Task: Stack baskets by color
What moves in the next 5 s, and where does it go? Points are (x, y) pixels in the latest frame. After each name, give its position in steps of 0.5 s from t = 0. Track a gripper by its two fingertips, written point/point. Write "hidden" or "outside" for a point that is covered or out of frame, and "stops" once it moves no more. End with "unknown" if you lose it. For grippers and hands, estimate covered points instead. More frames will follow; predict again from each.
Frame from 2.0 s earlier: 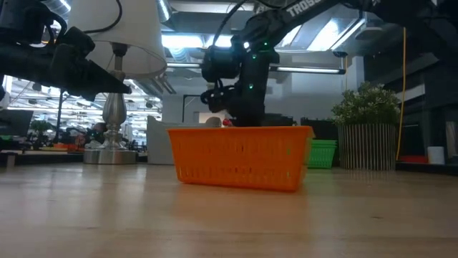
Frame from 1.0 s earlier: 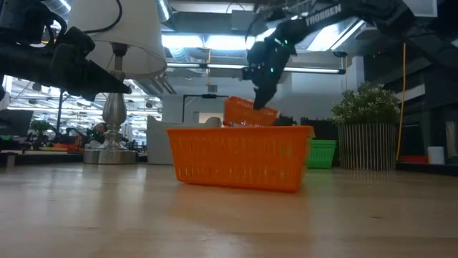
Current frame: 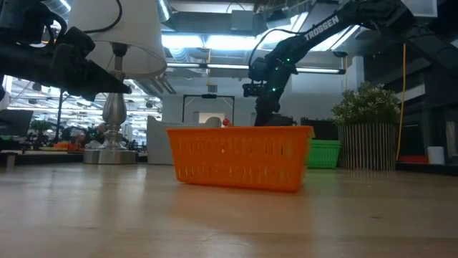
orange plastic basket: (240, 158) (240, 158) (240, 158) (240, 158) (240, 158) (240, 158) (240, 158) (240, 158) (243, 154) (258, 138) (273, 122)
robot's right gripper: (254, 131)/(254, 130) (247, 120)/(247, 120) (244, 125)/(246, 121) (242, 132)/(244, 128) (246, 134)/(248, 129) (260, 99)/(260, 104) (267, 96)/(264, 104) (256, 112)/(256, 113) (248, 114)/(250, 115) (255, 161)/(256, 161) (263, 139)/(263, 139)

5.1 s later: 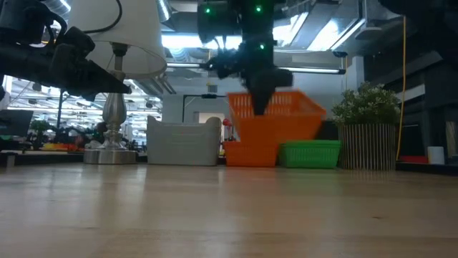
orange plastic basket: (276, 119) (269, 121) (263, 122) (259, 131) (255, 141) (252, 151) stops
robot's right gripper: (260, 122)/(260, 122) (261, 96)/(261, 96) (255, 120)/(255, 120) (251, 125)/(251, 124) (249, 124)/(249, 123) (271, 116)/(273, 116) (286, 115)/(287, 116) (305, 156)/(305, 154) (307, 156)/(307, 155) (310, 157)/(310, 157) (274, 154)/(273, 156)

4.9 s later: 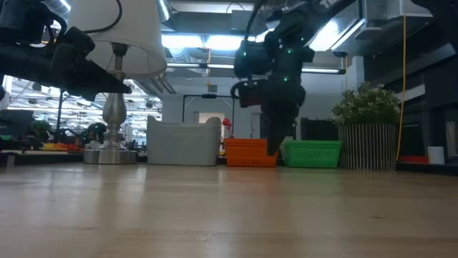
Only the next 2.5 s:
robot's right gripper: (271, 151)/(271, 153) (308, 143)/(306, 146) (340, 109)/(337, 114) (348, 46)/(342, 57) (375, 11)/(365, 24) (380, 8)/(370, 20)

